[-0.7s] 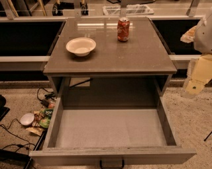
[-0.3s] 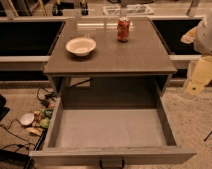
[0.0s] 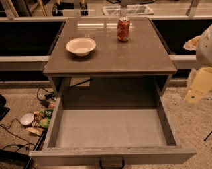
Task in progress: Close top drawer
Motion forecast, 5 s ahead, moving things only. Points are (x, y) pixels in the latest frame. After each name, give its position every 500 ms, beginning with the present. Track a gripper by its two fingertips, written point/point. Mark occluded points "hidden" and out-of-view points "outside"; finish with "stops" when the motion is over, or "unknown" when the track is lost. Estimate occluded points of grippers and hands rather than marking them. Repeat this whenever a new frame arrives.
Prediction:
gray top drawer: (112, 125) (112, 125) (112, 125) (112, 125) (112, 125) (112, 125) (112, 125) (111, 115) (111, 108) (110, 101) (110, 97)
yellow-fingered robot gripper: (184, 47)/(186, 104) (184, 83)/(180, 118) outside outside outside outside (153, 165)/(152, 168) (149, 154)/(147, 162) (143, 140)/(141, 148) (140, 131)/(138, 138) (138, 127)/(137, 133)

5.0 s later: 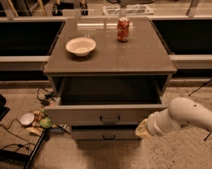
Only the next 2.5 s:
gray top drawer: (110, 97) (110, 93) (109, 90) (109, 86) stops
yellow-fingered robot gripper: (138, 127)/(137, 133) (140, 119)/(139, 126) (142, 112)/(141, 118) (145, 104)/(143, 110) (146, 102)/(144, 107) (145, 113)/(144, 119)

